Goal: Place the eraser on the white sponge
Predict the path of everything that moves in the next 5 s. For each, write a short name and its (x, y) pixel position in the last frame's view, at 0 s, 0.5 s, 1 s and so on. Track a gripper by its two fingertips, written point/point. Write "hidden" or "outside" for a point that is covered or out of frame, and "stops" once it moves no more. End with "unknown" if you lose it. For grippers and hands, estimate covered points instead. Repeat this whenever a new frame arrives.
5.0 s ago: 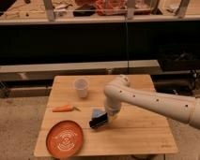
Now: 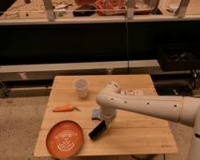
robot's right gripper: (107, 128)/(103, 123) (106, 128)/(102, 123) (109, 130)/(100, 121) (110, 131)/(99, 119) (107, 128)/(101, 123) (108, 128)/(101, 122) (109, 129)/(101, 121) (109, 129)/(101, 121) (109, 130)/(100, 121) (109, 130)/(98, 121) (106, 129)/(100, 123)

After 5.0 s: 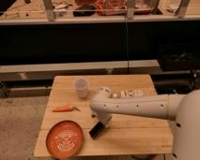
black eraser: (97, 130) (97, 130) (97, 129) (96, 129) (96, 128) (96, 128) (95, 128) (95, 127) (95, 127) stops
robot's right gripper: (106, 129)/(100, 123) (104, 126)/(102, 124) (104, 126)/(102, 124) (104, 126)/(102, 124) (104, 125)/(102, 124) (104, 125)/(101, 123) (104, 125)/(101, 122) (103, 124)/(101, 122) (103, 124)/(101, 122) (101, 124)/(100, 122) (100, 123)/(99, 121)

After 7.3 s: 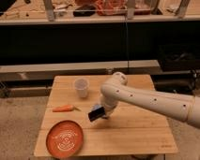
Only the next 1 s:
black eraser: (97, 114) (97, 110) (97, 108)
robot's right gripper: (104, 113)/(103, 111) (105, 113)/(103, 106) (108, 117)/(102, 100)

